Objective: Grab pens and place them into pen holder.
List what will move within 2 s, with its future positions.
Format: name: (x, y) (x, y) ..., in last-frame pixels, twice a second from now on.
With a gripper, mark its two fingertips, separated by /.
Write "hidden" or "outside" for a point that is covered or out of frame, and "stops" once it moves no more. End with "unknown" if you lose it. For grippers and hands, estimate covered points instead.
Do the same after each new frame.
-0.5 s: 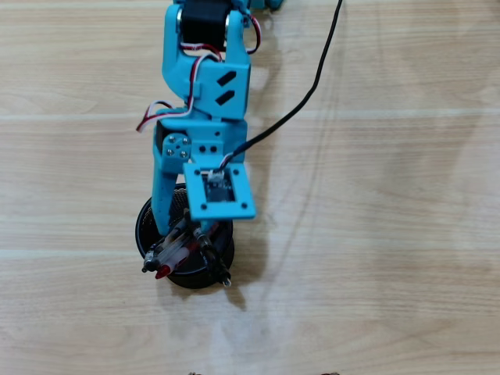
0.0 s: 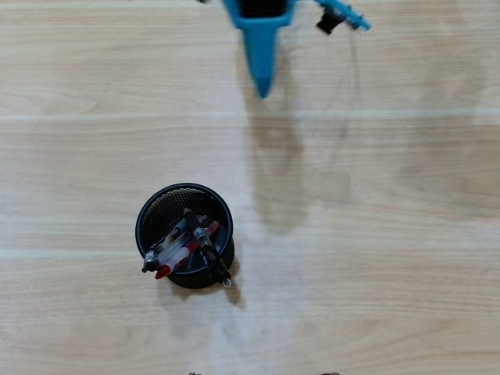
gripper: (265, 86)/(269, 94) (271, 80)/(271, 80) (269, 65)/(269, 65) stops

